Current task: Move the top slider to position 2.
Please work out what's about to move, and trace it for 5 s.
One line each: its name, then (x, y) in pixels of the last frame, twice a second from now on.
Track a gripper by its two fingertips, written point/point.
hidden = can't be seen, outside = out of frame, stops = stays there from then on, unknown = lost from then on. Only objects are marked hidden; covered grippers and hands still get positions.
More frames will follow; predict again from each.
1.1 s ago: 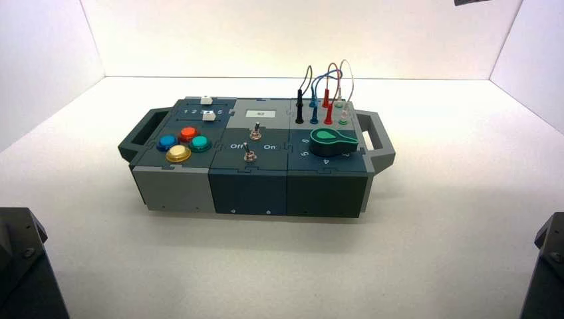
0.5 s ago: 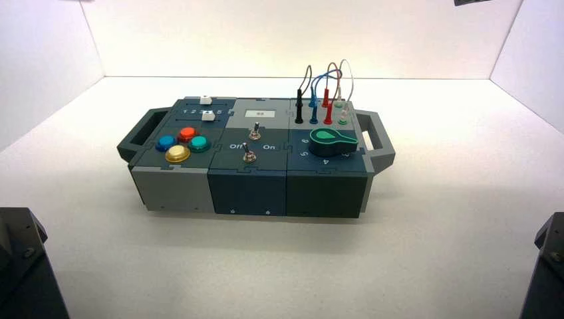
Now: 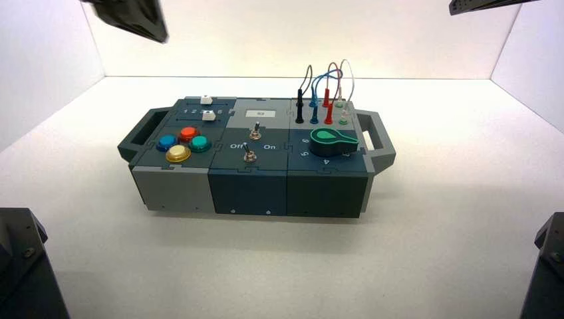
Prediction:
left gripper: (162, 42)/(167, 41) (179, 61)/(183, 59) (196, 79)/(199, 78) (212, 98)/(216, 97) (211, 97)/(215, 96) (210, 97)/(213, 96) (207, 96)/(211, 95) (207, 96)/(211, 95) (205, 96)/(209, 95) (208, 92)/(211, 91) (225, 77)/(228, 76)

